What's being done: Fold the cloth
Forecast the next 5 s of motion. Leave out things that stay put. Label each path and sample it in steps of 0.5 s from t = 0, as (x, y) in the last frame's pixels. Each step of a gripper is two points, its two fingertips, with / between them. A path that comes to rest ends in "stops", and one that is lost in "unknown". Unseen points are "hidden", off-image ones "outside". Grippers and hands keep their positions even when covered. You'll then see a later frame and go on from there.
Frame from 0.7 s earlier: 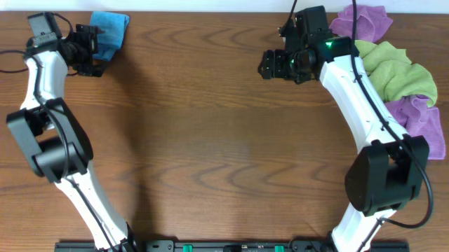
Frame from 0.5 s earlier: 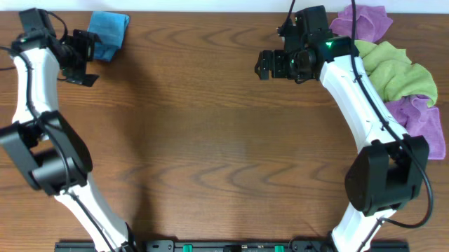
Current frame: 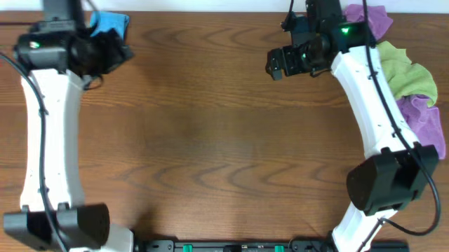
robot's left gripper: (94, 72)/(127, 52) (103, 80)/(149, 73) (97, 130)/(144, 135) (115, 130)/(157, 139) (112, 136)/(154, 144) (82, 111)/(129, 115) (106, 143)/(146, 148) (113, 147)/(150, 150) (110, 146)/(147, 149) stops
robot's right gripper: (268, 68)/(300, 61) (284, 71)/(321, 56) (288, 119)/(326, 99) (291, 135)/(328, 120) (291, 135)/(328, 120) (291, 135)/(329, 120) (291, 135)/(329, 120) (291, 135)/(329, 120) (291, 135)/(329, 120) (291, 135)/(329, 120) (305, 114)/(347, 98)

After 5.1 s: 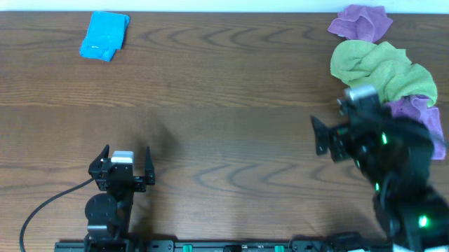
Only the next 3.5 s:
robot's right gripper: (313, 118)/(357, 105) (309, 157)/(348, 149) (305, 163)/(342, 155) stops

